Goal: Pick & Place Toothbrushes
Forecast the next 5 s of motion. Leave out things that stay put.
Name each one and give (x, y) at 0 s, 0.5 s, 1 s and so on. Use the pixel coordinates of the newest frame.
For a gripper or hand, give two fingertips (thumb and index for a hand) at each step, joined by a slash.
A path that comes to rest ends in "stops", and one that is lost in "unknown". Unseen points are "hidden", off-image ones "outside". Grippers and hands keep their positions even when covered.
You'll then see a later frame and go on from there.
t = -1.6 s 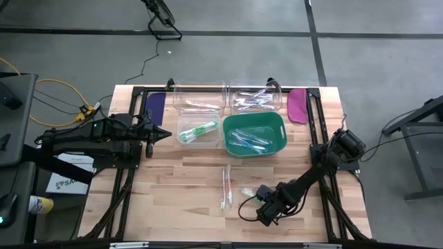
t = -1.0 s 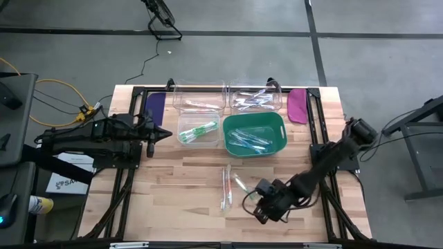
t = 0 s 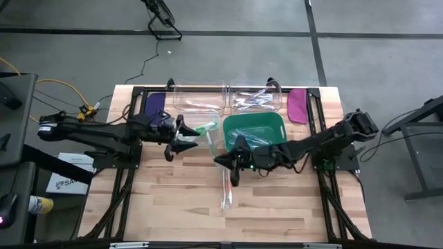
green wrapped toothbrush: (212, 147) (212, 146) (212, 145) (211, 143) (207, 140) (202, 136) (197, 131) (196, 129) (199, 130) stops
robot's left gripper: (200, 135)/(197, 144) (213, 138)/(209, 150) (216, 137)/(213, 148) (215, 142)/(215, 144) (214, 144)/(214, 146) (207, 131)/(207, 133) (204, 122)/(205, 123) (197, 117)/(197, 119) (206, 122)/(207, 123) (206, 126)/(207, 128) (205, 123)/(207, 129)
robot's right gripper: (215, 159)/(215, 159) (215, 157)/(215, 157) (216, 159)/(216, 159) (217, 160)/(217, 159) (219, 173)/(220, 165) (228, 178)/(230, 171) (229, 176)/(232, 169) (229, 171)/(232, 164) stops

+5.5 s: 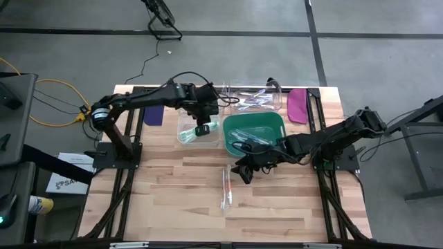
robot's left gripper: (210, 121)/(210, 122) (206, 117)/(206, 117) (197, 122)/(197, 122) (190, 132)/(190, 132) (185, 136)/(185, 136) (183, 136)/(183, 136) (183, 136)/(183, 136) (183, 136)/(183, 136) (189, 140)/(189, 140) (202, 154)/(202, 154) (214, 163)/(216, 168)
robot's right gripper: (232, 170)/(235, 164) (237, 172)/(242, 168) (240, 182)/(245, 177) (251, 173)/(256, 165) (268, 160)/(268, 154) (278, 147)/(276, 142) (281, 142)/(278, 138) (278, 148)/(277, 145) stops

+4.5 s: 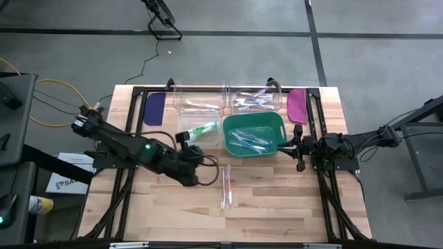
orange wrapped toothbrush: (224, 189) (224, 189) (224, 189) (224, 189) (224, 189) (224, 189) (223, 189) (221, 188) (214, 187) (208, 186) (201, 186)
robot's left gripper: (202, 154)/(202, 154) (214, 163)/(216, 168) (219, 166)/(223, 175) (220, 170)/(226, 176) (220, 170)/(227, 176) (215, 169)/(222, 175) (215, 169)/(222, 175) (217, 171)/(220, 173) (215, 173)/(216, 173) (211, 171)/(211, 171) (209, 174)/(209, 174)

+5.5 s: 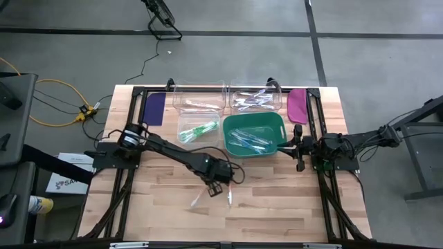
orange wrapped toothbrush: (205, 190) (206, 190) (207, 191) (208, 193) (208, 193) (206, 191) (198, 177) (190, 145) (194, 118) (197, 111) (200, 105)
robot's left gripper: (212, 177)/(212, 177) (212, 176)/(212, 177) (209, 173)/(213, 180) (211, 177)/(215, 185) (211, 182)/(215, 189) (212, 185)/(213, 185) (208, 176)/(208, 176) (198, 145)/(198, 145) (204, 116)/(204, 116) (205, 97)/(205, 98) (204, 96)/(204, 97)

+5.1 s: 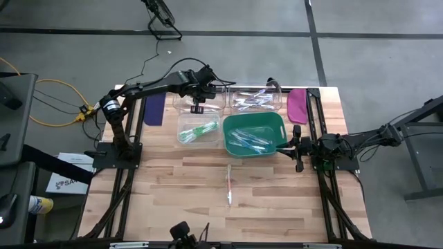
orange wrapped toothbrush: (229, 185) (229, 185) (229, 185) (229, 185) (229, 185) (229, 185) (229, 185) (225, 186) (218, 187) (213, 171) (208, 132)
robot's left gripper: (204, 95)/(204, 97) (205, 93)/(204, 99) (207, 100)/(205, 108) (219, 141)/(212, 147) (230, 173)/(222, 176) (233, 188)/(225, 188) (233, 189)/(226, 189) (230, 189)/(224, 189) (220, 191)/(220, 192) (215, 185)/(215, 185) (209, 137)/(209, 138)

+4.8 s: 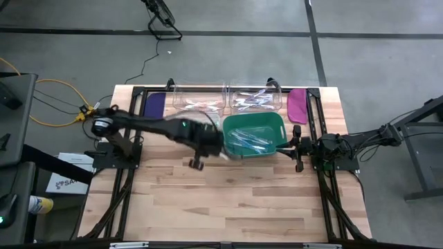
orange wrapped toothbrush: (210, 148) (206, 109) (203, 102) stops
human hand: outside outside (187, 248)/(191, 234) (186, 247)/(191, 231) (190, 248)/(193, 243) outside outside outside outside outside outside
robot's left gripper: (211, 155)/(211, 155) (208, 114)/(208, 114) (203, 97)/(203, 98) (202, 96)/(202, 100) (207, 97)/(206, 105) (217, 127)/(216, 135) (200, 140)/(199, 147) (183, 144)/(182, 152) (179, 145)/(178, 153) stops

